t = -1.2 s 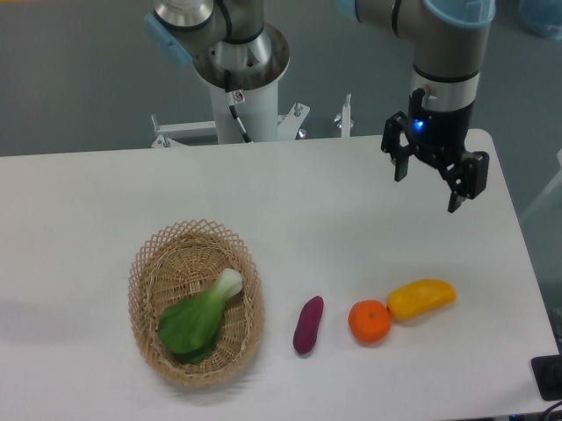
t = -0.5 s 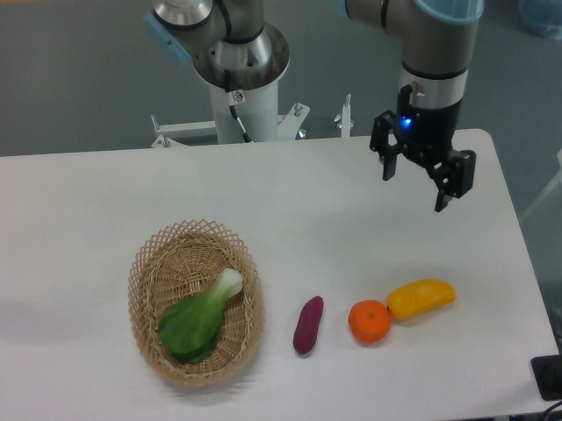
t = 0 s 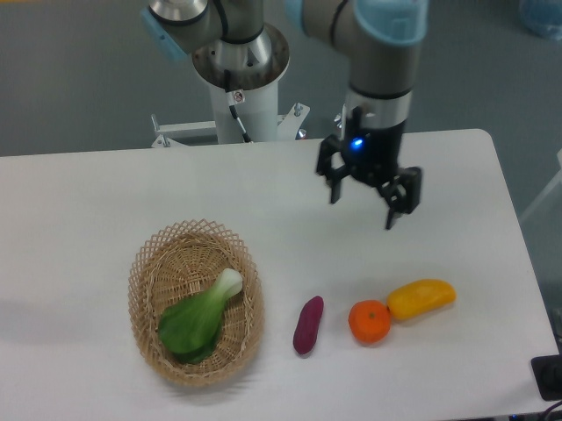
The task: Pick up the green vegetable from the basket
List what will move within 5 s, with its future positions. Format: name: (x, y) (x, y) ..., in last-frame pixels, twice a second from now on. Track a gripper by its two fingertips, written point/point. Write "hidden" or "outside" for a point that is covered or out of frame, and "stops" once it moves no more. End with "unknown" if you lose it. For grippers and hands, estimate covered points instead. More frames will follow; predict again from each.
green bok choy: (198, 319) (198, 319) (198, 319) (198, 319) (198, 319) (198, 319) (196, 322) (213, 325) (257, 323) (340, 286) (392, 258)
gripper: (391, 224)/(340, 201) (301, 256)/(254, 231) (246, 277)/(207, 248) (240, 290)/(201, 265) (239, 300)/(199, 278) (235, 302)/(198, 281) (222, 297)/(213, 292) (236, 300)/(226, 295) (279, 295)/(268, 290) (369, 259)/(355, 253) (426, 229)/(414, 222)

